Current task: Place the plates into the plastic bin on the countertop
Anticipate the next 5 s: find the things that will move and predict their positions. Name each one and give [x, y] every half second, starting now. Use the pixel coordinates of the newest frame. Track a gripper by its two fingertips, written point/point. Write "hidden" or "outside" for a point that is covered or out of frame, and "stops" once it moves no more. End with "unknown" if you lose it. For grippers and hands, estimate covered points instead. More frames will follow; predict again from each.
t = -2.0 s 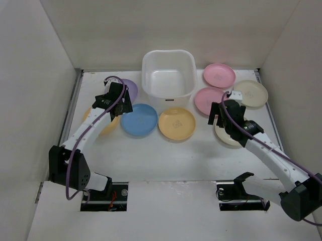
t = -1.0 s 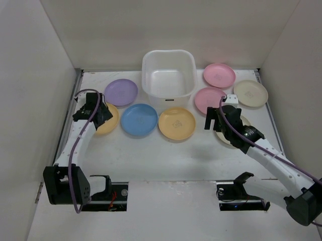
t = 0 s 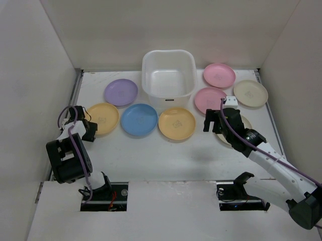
orange plate: [102, 118] [100, 114] [121, 73] [153, 63] [170, 68] [169, 79] [169, 85] stops
cream plate: [233, 129] [233, 129] [233, 129] [233, 129] [233, 129] [233, 129] [233, 129] [233, 129] [233, 128] [232, 123] [226, 110]
pink plate: [212, 101] [212, 101] [212, 101] [212, 101] [212, 101] [212, 101] [212, 101] [212, 101] [211, 101] [208, 99] [206, 98]
robot's left gripper: [94, 137]/[96, 131] [93, 128]/[93, 127] [105, 84]/[106, 83] [140, 63]/[141, 63] [155, 66]/[156, 66] [154, 75]/[156, 75] [153, 75]/[167, 79] [114, 66]/[136, 64] [100, 115]/[120, 110] [101, 115]/[120, 111] [104, 112]/[123, 107]
robot's right gripper: [205, 122]/[223, 122] [206, 121]/[224, 121] [203, 122]/[221, 122] [205, 118]/[223, 119] [204, 119]/[222, 120] [205, 120]/[222, 121] [222, 117]/[239, 123] [239, 133]/[251, 146] [243, 140]/[249, 149] [242, 136]/[242, 136] [244, 125]/[244, 125]

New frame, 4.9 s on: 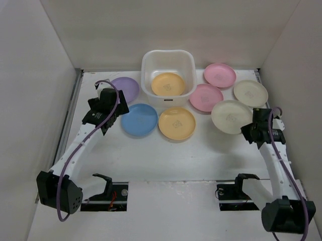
cream plate: [232, 117] [196, 75] [174, 71] [164, 77] [169, 85] stops
blue plate: [139, 119] [139, 119] [139, 119] [139, 119] [139, 119] [139, 119] [139, 119] [133, 110] [135, 81] [157, 71] [168, 77]
robot's left gripper: [103, 112]/[122, 107] [104, 113]/[123, 107] [98, 116]/[117, 109] [95, 122]/[113, 114] [100, 127]/[117, 118] [109, 128]/[122, 119] [122, 128]/[125, 126] [116, 122]/[117, 121] [115, 86]/[116, 85] [142, 68]/[143, 68] [153, 73]/[154, 73]
robot's right gripper: [243, 132]/[243, 132] [213, 69]/[213, 69] [191, 72]/[191, 72] [180, 74]/[180, 74] [178, 74]/[186, 73] [180, 67]/[194, 66] [192, 85]/[207, 84] [198, 94]/[213, 94] [214, 103]/[228, 106] [234, 112]/[247, 118] [239, 113]/[252, 120]

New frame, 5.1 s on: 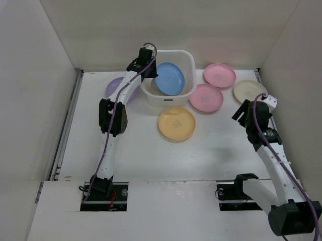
cream plate: [251, 93] [251, 93] [251, 93] [251, 93] [251, 93] [250, 93] [249, 91] [246, 90] [237, 64] [185, 48] [171, 67]
robot's left gripper: [155, 75]/[156, 75] [153, 78]/[166, 78] [141, 55]/[159, 55] [105, 72]/[124, 68] [105, 82]/[122, 76] [100, 84]/[117, 77] [92, 87]/[110, 78] [85, 90]/[102, 80] [97, 97]/[114, 88] [104, 110]/[120, 101] [103, 114]/[118, 104]
robot's right gripper: [238, 113]/[251, 120] [235, 108]/[247, 116] [247, 104]/[254, 114] [245, 100]/[254, 108] [253, 100]/[256, 110] [251, 99]/[252, 107] [248, 102]/[248, 106] [246, 104]/[246, 104] [241, 81]/[241, 81] [201, 58]/[201, 58] [189, 70]/[189, 70]

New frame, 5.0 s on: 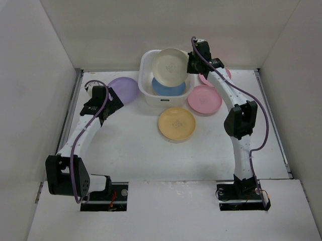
cream plate: [171, 67] [171, 79] [168, 83] [168, 83] [168, 83] [168, 83] [168, 83] [168, 83] [168, 83] [168, 83] hidden
pink plate: [205, 99] [205, 99] [205, 99] [205, 99] [205, 99] [205, 99] [213, 87] [220, 62] [188, 64] [168, 78] [168, 82]
robot's left gripper: [103, 114]/[118, 104] [102, 116]/[117, 107] [102, 116]/[117, 106] [110, 117]/[125, 108] [111, 115]/[126, 106] [110, 115]/[125, 106] [108, 114]/[123, 105] [109, 114]/[124, 105] [105, 118]/[120, 108] [101, 123]/[116, 112] [101, 124]/[116, 113]
robot's right gripper: [189, 70]/[189, 70] [185, 73]/[188, 73] [188, 74]/[198, 74] [219, 95]/[229, 99] [219, 108]/[226, 113] [215, 107]/[219, 110] [220, 109]/[220, 109] [239, 76]/[239, 76] [191, 68]/[191, 68] [183, 72]/[185, 72] [183, 73]/[192, 74]

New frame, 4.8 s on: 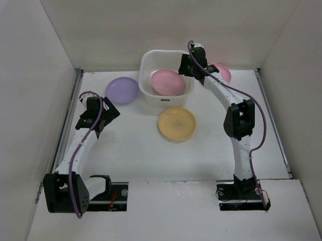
purple plate: [122, 90] [122, 90] [122, 90] [121, 89] [121, 64] [154, 56] [170, 67] [170, 76] [168, 80] stops
robot's left gripper: [100, 123]/[115, 112] [101, 118]/[111, 106] [107, 103]/[112, 95] [111, 99]/[111, 98] [100, 79]/[101, 78] [141, 54]/[141, 53] [156, 72]/[158, 71] [155, 73]/[160, 72] [150, 71]/[165, 70] [128, 56]/[146, 53] [111, 75]/[129, 70]
robot's right gripper: [179, 71]/[187, 72] [200, 73]/[210, 75] [204, 94]/[213, 97] [210, 93]/[219, 96] [208, 94]/[217, 98] [212, 100]/[221, 103] [221, 104]/[230, 108] [225, 100]/[233, 106] [225, 83]/[230, 90] [221, 87]/[225, 94] [221, 87]/[221, 88]

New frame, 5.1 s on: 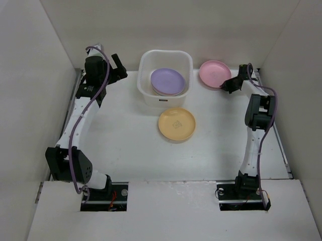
pink plate: [215, 74] [214, 66] [169, 45] [164, 73] [168, 80] stops
orange plate: [177, 124] [177, 124] [177, 124] [177, 124] [177, 124] [174, 126] [172, 129] [163, 126] [155, 80] [165, 75] [168, 79]
robot's left gripper: [108, 75]/[125, 69] [107, 95]/[123, 87] [113, 118]/[128, 110] [112, 121]/[127, 113] [126, 126]/[141, 120] [148, 125]/[159, 121] [163, 129]/[164, 128] [146, 130]/[147, 130] [133, 87]/[134, 86] [149, 76]/[150, 76] [149, 76]/[163, 73]
robot's right gripper: [221, 88]/[221, 88] [222, 81]/[222, 81] [186, 56]/[186, 56] [178, 79]/[178, 79] [175, 75]/[184, 78] [187, 69]/[198, 72] [198, 87]/[208, 90] [199, 88]/[208, 92] [198, 95]/[207, 98] [207, 98]/[217, 102] [211, 101]/[221, 105]

